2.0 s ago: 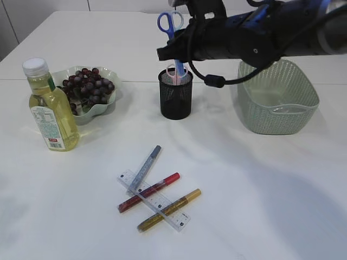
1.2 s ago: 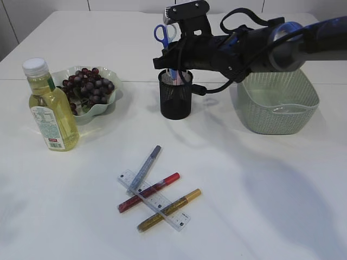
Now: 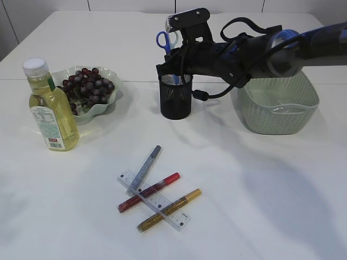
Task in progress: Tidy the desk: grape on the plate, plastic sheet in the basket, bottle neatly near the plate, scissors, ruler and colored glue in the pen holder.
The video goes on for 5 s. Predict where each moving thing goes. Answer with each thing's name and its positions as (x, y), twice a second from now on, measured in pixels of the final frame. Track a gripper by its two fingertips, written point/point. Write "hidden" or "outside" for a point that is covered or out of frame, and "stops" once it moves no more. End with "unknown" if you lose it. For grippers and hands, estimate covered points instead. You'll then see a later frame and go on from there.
blue scissors: (171, 59) (176, 79) (179, 87) (179, 88) (179, 88) (179, 88) (179, 88) hidden hidden hidden hidden
robot's right gripper: (170, 60)/(178, 57) (170, 61)/(180, 58) (178, 28)/(192, 25) (184, 54)/(200, 49) (174, 122)/(196, 116) (144, 149)/(171, 136) (137, 190)/(162, 175) (134, 201)/(159, 187) (140, 197)/(165, 183) (145, 201)/(168, 186) (146, 200)/(169, 185)

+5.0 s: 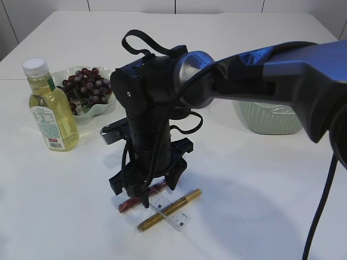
robot's right gripper: (146, 200)/(169, 185) (146, 201)/(169, 186) (145, 203)/(168, 188) (146, 206)/(169, 190) (146, 206)/(169, 190) (147, 208)/(169, 192) (147, 208)/(169, 192) (147, 208)/(168, 193) (146, 206)/(167, 192) (147, 204)/(167, 190) (147, 203)/(166, 189)

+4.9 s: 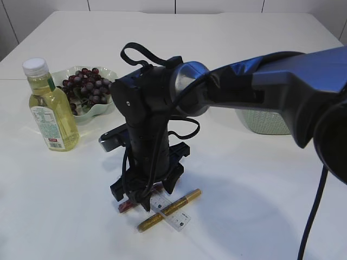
clear plastic ruler: (154, 200) (154, 200) (154, 200) (155, 199) (154, 195) (145, 183) (148, 157) (164, 126) (183, 67) (180, 34) (166, 39)
robot's right gripper: (147, 204)/(167, 189) (146, 203)/(166, 188) (147, 206)/(167, 191) (151, 205)/(165, 194) (146, 196)/(159, 186) (139, 188)/(152, 180) (142, 161)/(156, 151) (161, 142)/(173, 129) (181, 73)/(195, 64) (168, 34)/(182, 27) (158, 34)/(170, 28)

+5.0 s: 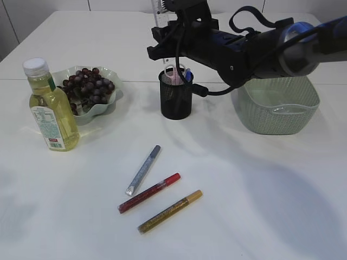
clear plastic ruler: (165, 39) (167, 50) (167, 61) (167, 61) (167, 64) (166, 66) (164, 71) (162, 76) stops
robot's right gripper: (160, 33)/(172, 28) (164, 49)/(175, 44) (163, 60)/(174, 56) (163, 60)/(174, 55) (164, 64)/(175, 59) (165, 64)/(176, 60) (165, 68)/(179, 63) (166, 71)/(180, 66) stops

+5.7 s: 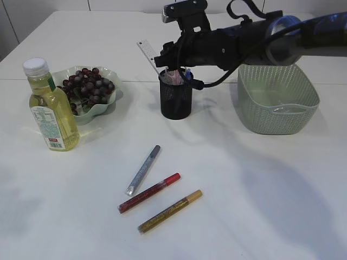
robot's left gripper: outside outside (10, 156)/(34, 164) (62, 126)/(84, 133) (86, 129)/(106, 137) (108, 144)/(126, 151) (133, 146)/(149, 153) (136, 161)/(152, 168) (138, 168)/(154, 174) (139, 167)/(153, 173) (141, 167)/(151, 171)
robot's right gripper: (166, 57)/(183, 51) (167, 59)/(184, 55) (176, 58)/(195, 54) (180, 53)/(196, 51) (186, 24)/(201, 23) (210, 18)/(226, 18) (240, 43)/(257, 41) (272, 40)/(289, 37) (282, 30)/(298, 26) stops

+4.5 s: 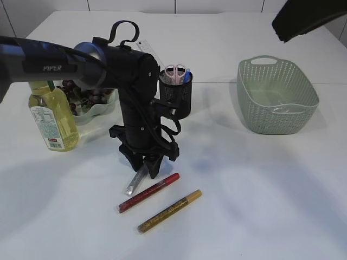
silver glitter glue pen: (143, 170) (145, 171) (145, 170) (145, 170) (144, 170) (142, 169) (140, 158) (138, 135) (155, 101) (158, 70) (161, 38)
robot's left gripper: (139, 167)/(153, 173) (141, 167)/(151, 171) (141, 166)/(151, 170) (144, 167)/(149, 169) (143, 167)/(147, 169) (140, 167)/(145, 169) (137, 154)/(142, 156) (138, 133)/(143, 134) (156, 98)/(161, 100) (164, 59)/(170, 60) (160, 26)/(166, 27)
robot's right gripper: (282, 30)/(297, 25) (282, 30)/(297, 25) (282, 30)/(297, 25) (282, 30)/(297, 25) (282, 30)/(297, 25) (282, 30)/(297, 25) (283, 30)/(298, 25) (284, 31)/(300, 26) (285, 31)/(300, 25) (287, 31)/(302, 25) (340, 40)/outside

